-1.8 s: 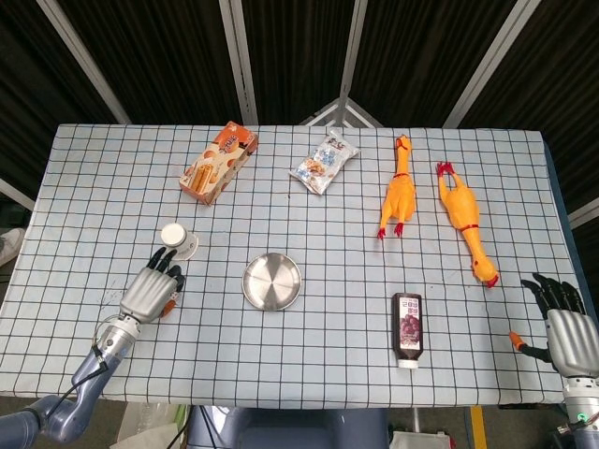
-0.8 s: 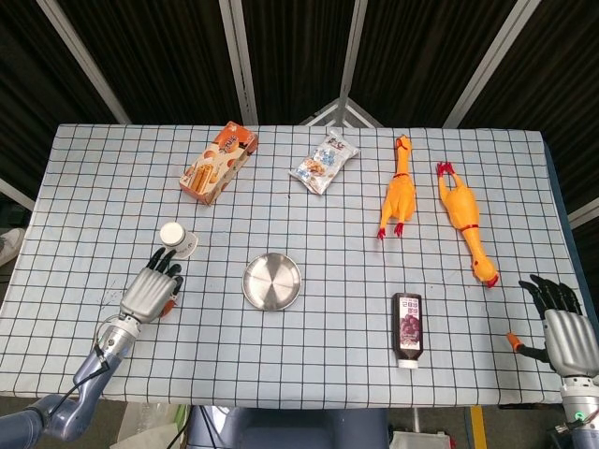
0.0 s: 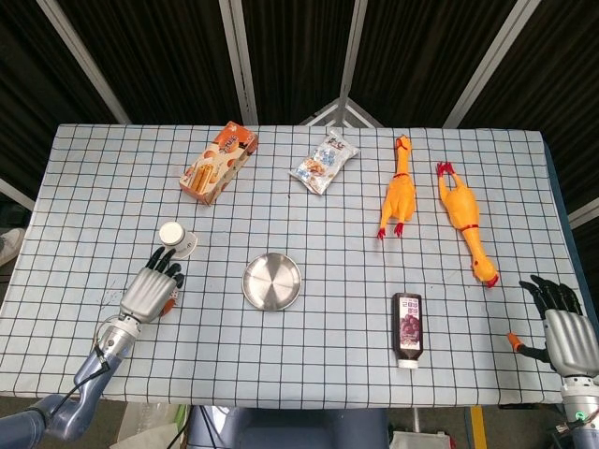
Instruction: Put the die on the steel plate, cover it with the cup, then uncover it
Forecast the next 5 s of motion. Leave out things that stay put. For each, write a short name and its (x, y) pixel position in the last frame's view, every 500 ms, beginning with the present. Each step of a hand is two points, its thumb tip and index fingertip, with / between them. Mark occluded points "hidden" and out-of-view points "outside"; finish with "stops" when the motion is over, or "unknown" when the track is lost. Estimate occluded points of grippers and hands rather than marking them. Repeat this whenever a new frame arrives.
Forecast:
small white die: (173, 294) (172, 295) (173, 297) (182, 297) (218, 295) (260, 284) (275, 278) stops
left robot hand: (174, 299)/(179, 286) (173, 299)/(177, 290) (173, 302)/(178, 292) (182, 303)/(186, 293) (217, 301)/(222, 291) (259, 289)/(264, 280) (271, 282)/(283, 258) (237, 271)/(249, 245) (144, 252)/(153, 214) (164, 247)/(173, 202) (159, 248)/(168, 205)

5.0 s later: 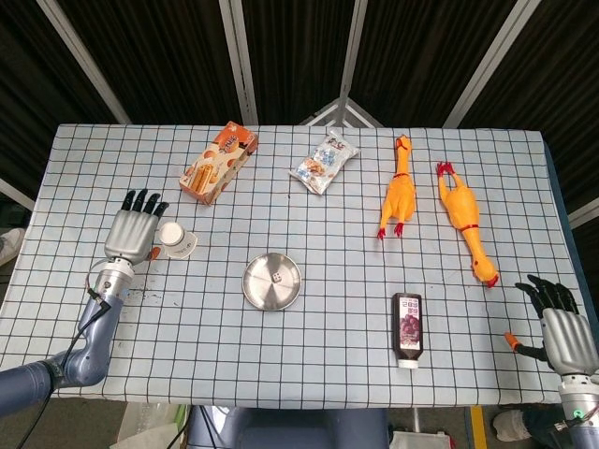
white paper cup: (178, 240) (178, 240) (179, 239) (180, 238) (182, 238) (183, 239) (183, 239) (183, 239) (186, 237) (190, 236) (192, 235)
left robot hand: (159, 248)/(168, 205) (165, 251)/(174, 214) (169, 246)/(177, 215) (171, 243)/(179, 213) (172, 247)/(176, 211) (165, 240)/(163, 205) (159, 238)/(155, 202) (164, 241)/(163, 205) (173, 244)/(176, 206) (180, 244)/(185, 206) (184, 244)/(187, 205)

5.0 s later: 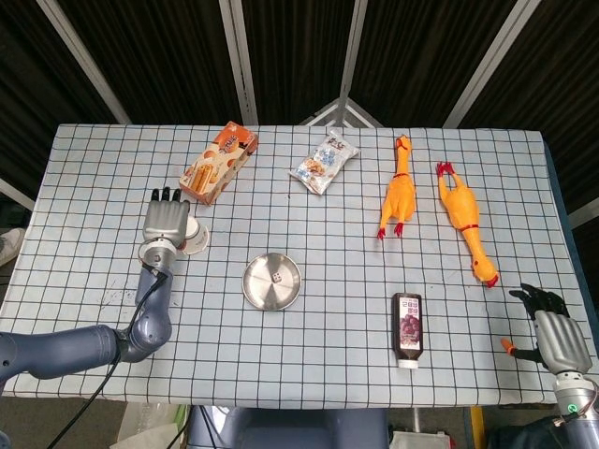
white paper cup: (192, 235) (192, 235) (192, 235) (214, 231) (235, 240) (264, 255) (274, 264) (275, 267) (282, 270) (287, 274) (281, 270)
left robot hand: (184, 244)/(187, 205) (186, 243)/(190, 209) (188, 243)/(191, 210) (206, 239)/(210, 208) (226, 248)/(234, 217) (255, 262)/(266, 233) (264, 271)/(276, 243) (269, 276)/(280, 249) (279, 281)/(290, 254) (285, 286)/(296, 259) (277, 279)/(289, 253)

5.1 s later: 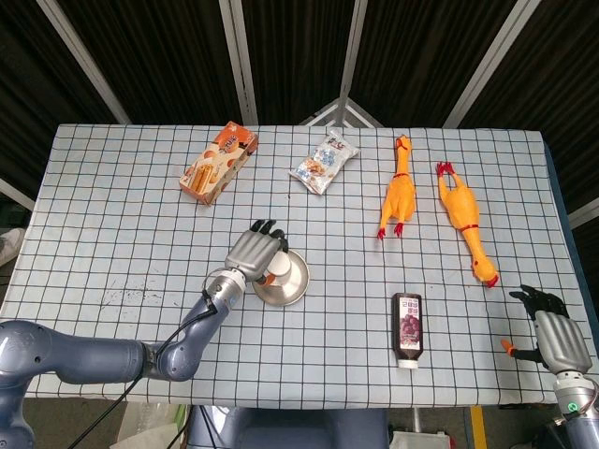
white paper cup: (278, 268) (274, 264) (288, 269) (285, 268) (286, 269) (278, 263) (276, 262) (289, 267) (284, 265) (274, 256) (277, 256)
left robot hand: (274, 276)/(285, 251) (271, 272)/(281, 246) (284, 279)/(293, 252) (279, 276)/(286, 249) (281, 278)/(288, 251) (274, 270)/(283, 243) (273, 269)/(282, 244) (285, 276)/(297, 250) (281, 277)/(290, 249) (269, 266)/(280, 239) (276, 267)/(285, 240)

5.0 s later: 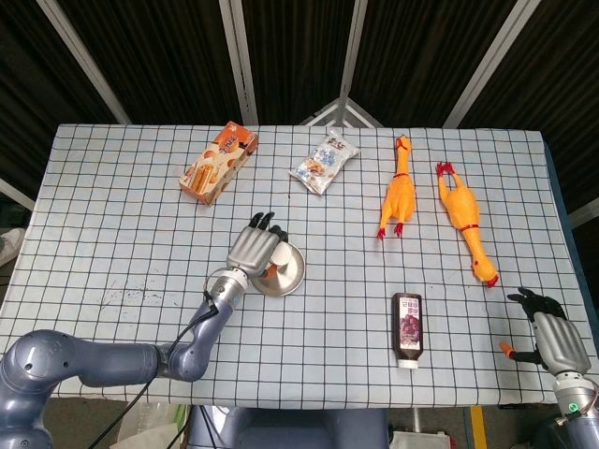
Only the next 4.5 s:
white paper cup: (277, 256) (284, 269) (284, 263) (267, 262) (241, 242) (181, 234) (147, 236) (145, 249) (123, 262) (109, 266)
left robot hand: (276, 267)/(285, 240) (281, 282)/(291, 256) (281, 276)/(290, 250) (270, 276)/(277, 248) (244, 254)/(246, 224) (186, 245)/(187, 216) (154, 247)/(152, 219) (150, 259)/(149, 232) (125, 276)/(124, 243) (113, 295)/(107, 240)

